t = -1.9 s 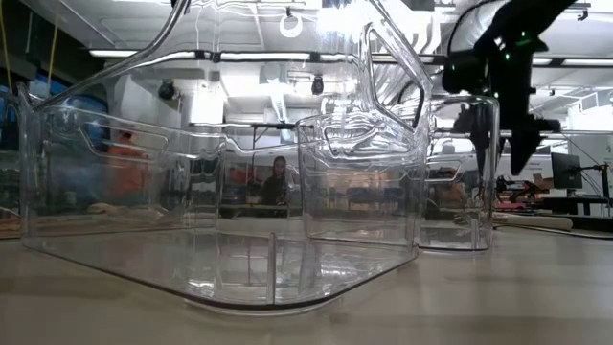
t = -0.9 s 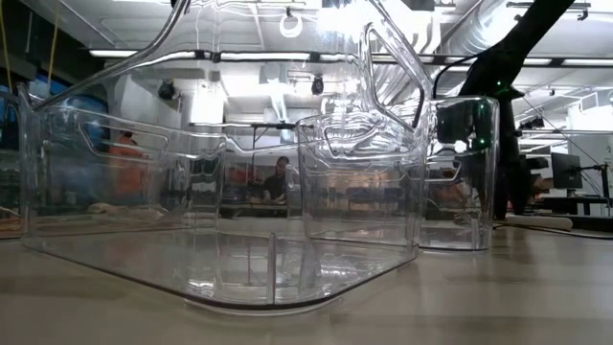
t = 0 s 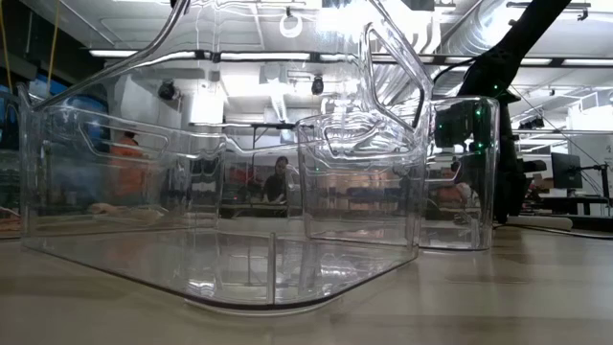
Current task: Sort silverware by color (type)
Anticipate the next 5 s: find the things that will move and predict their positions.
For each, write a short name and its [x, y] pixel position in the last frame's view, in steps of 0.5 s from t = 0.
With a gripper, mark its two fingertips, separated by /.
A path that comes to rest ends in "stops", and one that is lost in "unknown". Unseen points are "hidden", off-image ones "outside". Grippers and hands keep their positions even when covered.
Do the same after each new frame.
white-handled fork: [512, 221] [512, 221] [512, 221] [512, 221] [511, 221] [506, 210] [499, 185] [463, 136] [419, 66] hidden hidden
robot's right gripper: [503, 220]/[512, 218] [497, 221]/[507, 219] [491, 221]/[502, 219] [498, 224]/[508, 222] [499, 224]/[503, 223] [503, 222]/[503, 222] [489, 185]/[489, 185] [460, 140]/[461, 140] [416, 64]/[416, 65] outside outside

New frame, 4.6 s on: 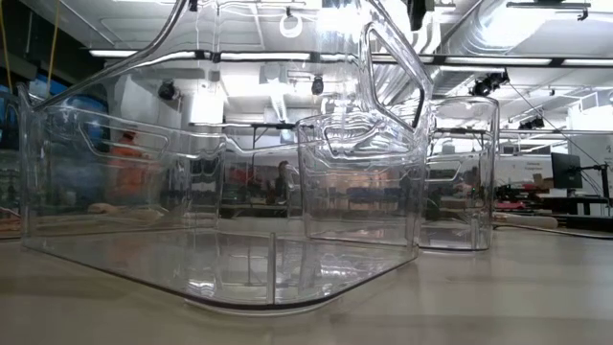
white-handled fork: hidden hidden hidden hidden hidden [231, 161] [236, 191] [242, 221] [242, 235] [237, 238] [230, 239]
clear plastic bin: [398, 175] [398, 175] [398, 175] [398, 175] [398, 175] [398, 175] [398, 175] [398, 175] [396, 172] [389, 170] [377, 175]
robot's right gripper: outside outside outside outside [231, 67]/[232, 67] [224, 161]/[225, 162] [223, 163]/[228, 166] [222, 162]/[229, 166] [198, 145]/[237, 170] [186, 137]/[225, 165] [201, 98]/[233, 127]

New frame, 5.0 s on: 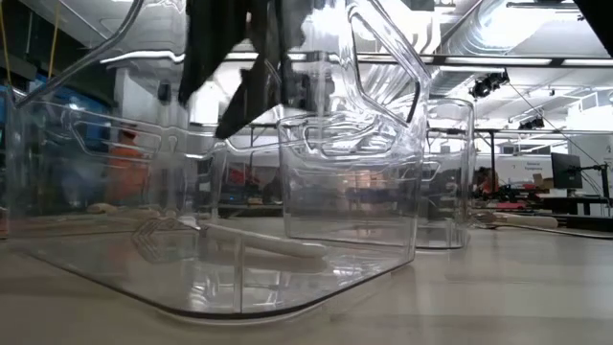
robot's left gripper: outside outside outside outside outside outside outside outside [171, 87]/[183, 85] [120, 149]/[136, 150] [171, 180]/[183, 177]
robot's right gripper: [201, 98]/[233, 127] [301, 54]/[310, 69] [409, 36]/[414, 49] [418, 24]/[421, 48] outside outside outside outside outside stops

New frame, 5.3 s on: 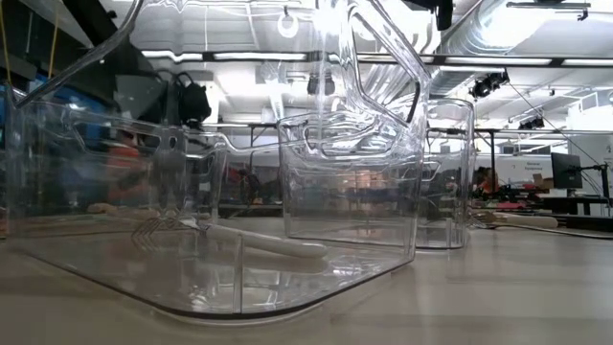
robot's left gripper: [182, 191]/[192, 187] [182, 192]/[190, 189] [188, 193]/[195, 190] [198, 196]/[199, 196] [202, 201]/[202, 201] [200, 182]/[200, 182] [188, 185]/[199, 181] [174, 191]/[190, 186] [171, 203]/[187, 199] [178, 202]/[179, 202] [179, 198]/[180, 198]
robot's right gripper: outside outside/[385, 1] outside/[386, 10] stops

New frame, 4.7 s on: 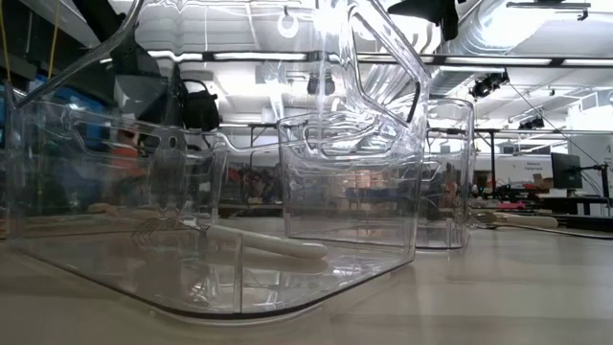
robot's left gripper: [178, 202]/[180, 201] [180, 189]/[180, 189] [177, 165]/[177, 165] [179, 188]/[191, 185] [176, 205]/[194, 202] [166, 208]/[173, 208] [168, 206]/[169, 206] [173, 179]/[174, 179] [191, 177]/[192, 177] [219, 169]/[229, 164] [231, 176]/[241, 175]
robot's right gripper: outside/[388, 13] outside/[388, 13] outside/[388, 15] [375, 5]/[381, 27] [375, 8]/[381, 30] [375, 9]/[381, 31] [375, 9]/[381, 31] [375, 9]/[381, 31] [376, 10]/[382, 32] stops

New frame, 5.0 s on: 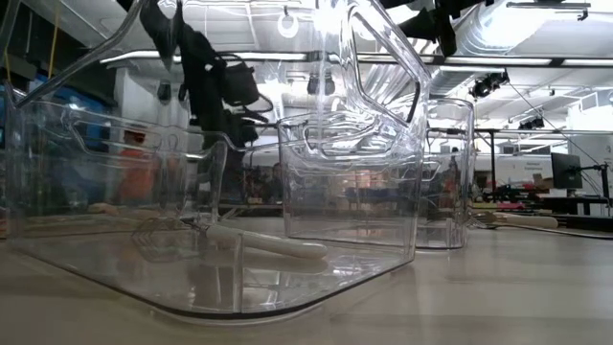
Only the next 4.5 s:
robot's left gripper: [231, 176]/[241, 175] [234, 184]/[247, 186] [230, 200]/[242, 204] [233, 202]/[234, 202] [238, 186]/[238, 186] [235, 185]/[239, 185] [229, 186]/[241, 187] [221, 188]/[233, 190] [217, 195]/[228, 198] [222, 199]/[223, 199]
robot's right gripper: [376, 14]/[383, 35] [377, 16]/[384, 37] [377, 17]/[384, 38] [377, 17]/[384, 38] [378, 21]/[385, 41] [378, 21]/[385, 42] [380, 28]/[388, 47] stops

